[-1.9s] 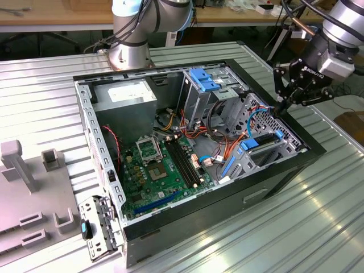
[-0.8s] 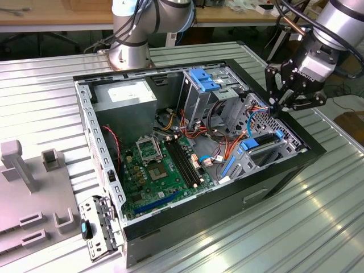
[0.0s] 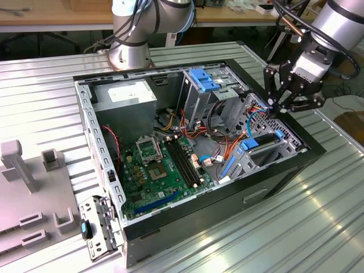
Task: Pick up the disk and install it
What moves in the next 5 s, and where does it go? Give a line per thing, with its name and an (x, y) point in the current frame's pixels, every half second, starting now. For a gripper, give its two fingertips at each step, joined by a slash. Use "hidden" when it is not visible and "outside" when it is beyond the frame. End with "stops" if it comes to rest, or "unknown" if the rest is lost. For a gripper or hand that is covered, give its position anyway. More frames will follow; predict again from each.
multicolored power cable with black connector: (261, 111) (261, 111) (261, 111) (261, 112) (261, 112) (261, 114) (262, 116) (262, 117) (262, 119) (262, 121) (262, 124)
gripper: (272, 112)/(275, 114) (272, 112)/(275, 114) (272, 113)/(275, 115) (272, 113)/(275, 115) (273, 114)/(275, 117) (274, 118)/(277, 120) (275, 119)/(277, 121) (274, 120)/(277, 122) (272, 122)/(274, 125) (270, 124)/(273, 126) (273, 127)/(275, 130)

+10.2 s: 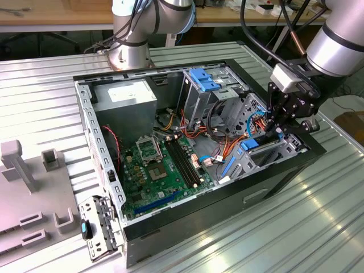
gripper: (271, 131)/(274, 134) (271, 131)/(273, 134) (271, 131)/(273, 134) (270, 133)/(272, 136) (270, 131)/(274, 136) (272, 127)/(276, 133) (274, 130)/(274, 130) (274, 130)/(274, 130) (274, 130)/(274, 130) (274, 129)/(274, 129) (279, 122)/(279, 122)

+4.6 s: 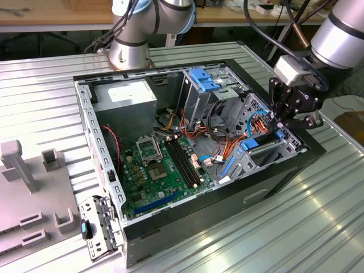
gripper: (274, 128)/(274, 128) (280, 120)/(280, 120) (279, 112)/(279, 112) (277, 110)/(278, 111) (269, 105)/(277, 113) (267, 106)/(275, 115) (270, 111)/(270, 111) (270, 111)/(270, 111) (275, 116)/(277, 118) (275, 116)/(279, 120) (275, 117)/(279, 121)

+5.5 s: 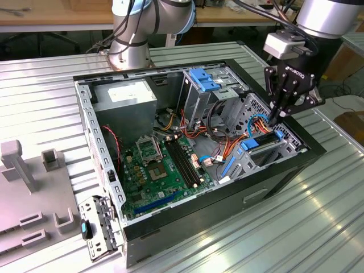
gripper: (276, 119)/(278, 121) (275, 120)/(277, 122) (275, 120)/(277, 122) (273, 120)/(278, 124) (274, 121)/(276, 123) (273, 122)/(275, 124) (272, 126)/(274, 128) (270, 128)/(272, 130) (270, 130)/(272, 132) stops

